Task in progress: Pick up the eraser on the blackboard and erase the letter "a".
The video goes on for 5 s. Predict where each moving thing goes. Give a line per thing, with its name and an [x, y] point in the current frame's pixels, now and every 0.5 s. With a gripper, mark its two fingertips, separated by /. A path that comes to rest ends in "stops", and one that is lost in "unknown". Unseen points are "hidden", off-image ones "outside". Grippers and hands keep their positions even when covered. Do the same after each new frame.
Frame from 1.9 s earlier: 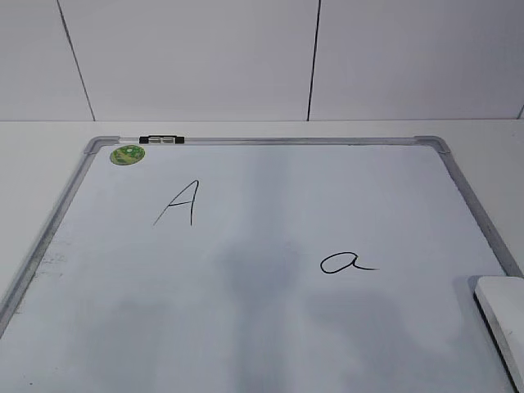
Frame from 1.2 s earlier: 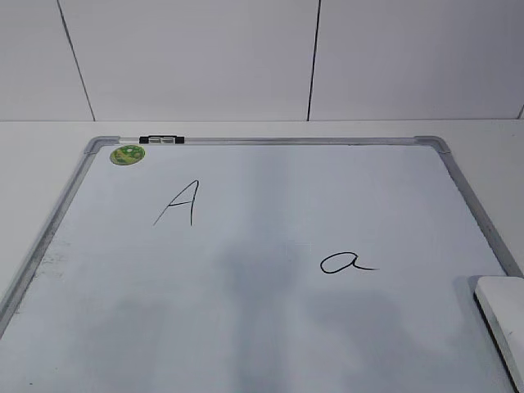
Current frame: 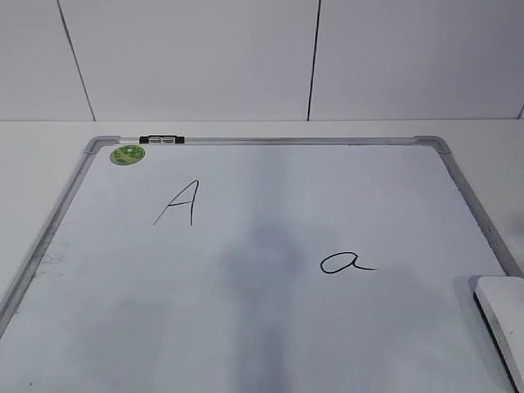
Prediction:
right gripper: outside outside outside outside outside outside outside [522, 305]/[522, 298] [522, 312]/[522, 306] [512, 326]/[522, 318] [502, 336]/[522, 328]

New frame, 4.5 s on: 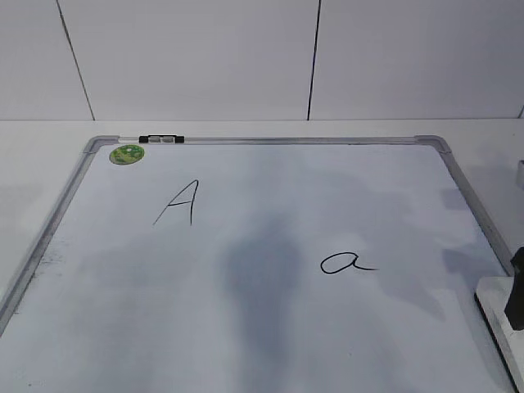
white board eraser: [520, 334] [520, 334] [520, 334] [520, 334] [520, 334] [520, 331] [519, 311] [520, 303] [522, 306] stops
right gripper: [512, 327]/[522, 318] [501, 337]/[522, 328] [497, 344]/[522, 334] [493, 348]/[522, 337] [493, 350]/[522, 338] [492, 346]/[522, 335] [490, 320]/[522, 309] [493, 316]/[522, 305] [502, 324]/[522, 314] stops

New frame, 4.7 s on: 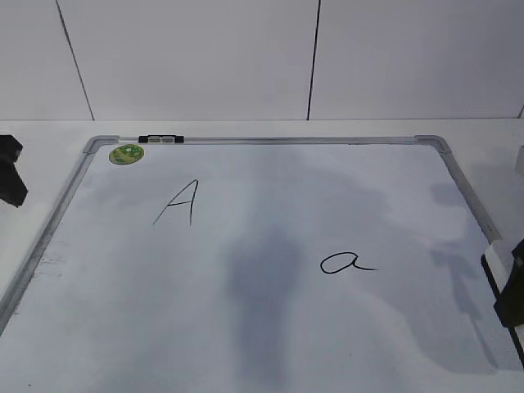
white board eraser: [522, 306] [522, 306] [522, 306] [522, 306] [522, 306] [522, 306] [522, 306] [519, 299] [476, 254] [408, 253] [386, 250]
left gripper: [20, 205]/[0, 208] [30, 214]/[9, 217] [40, 224]/[18, 226] [50, 233]/[27, 235] [50, 242]/[31, 245] [47, 243]/[33, 245] stops
right gripper: [502, 324]/[522, 314] [502, 324]/[522, 314] [502, 325]/[522, 314] [502, 325]/[522, 314] [502, 325]/[522, 314] [501, 325]/[522, 314] [501, 325]/[522, 314] [495, 317]/[522, 305] [442, 265]/[512, 244] [376, 262]/[437, 239] [358, 260]/[413, 238]

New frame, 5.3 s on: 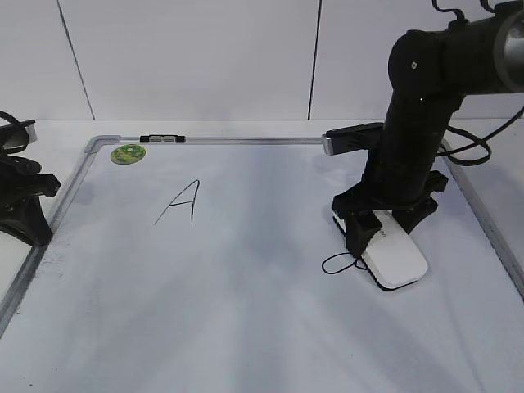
white board eraser: [381, 246] [354, 265] [349, 267] [345, 269] [364, 259] [393, 245] [353, 262] [359, 258] [384, 245] [427, 215] [485, 203]
right gripper: [354, 256]/[407, 233] [326, 278]/[376, 247] [322, 281]/[372, 249] [318, 283]/[368, 251] [337, 272]/[388, 244] [365, 255]/[417, 233] [327, 277]/[376, 244] [333, 271]/[382, 241] [357, 256]/[409, 232] [398, 225]/[454, 201] [456, 211]/[513, 191]

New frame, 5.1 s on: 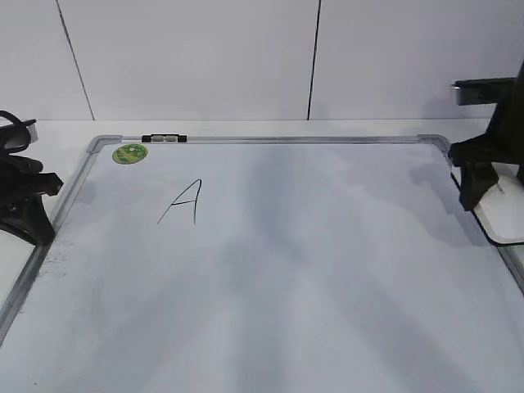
white board eraser: [495, 201] [496, 202] [483, 214] [476, 216] [473, 214] [473, 215] stops
right gripper: [467, 210]/[522, 190] [465, 208]/[522, 194] [453, 219]/[512, 211] [446, 220]/[505, 215] [442, 218]/[500, 214] [443, 218]/[501, 214] [444, 218]/[499, 218] [456, 189]/[508, 188] [471, 149]/[521, 148] outside outside

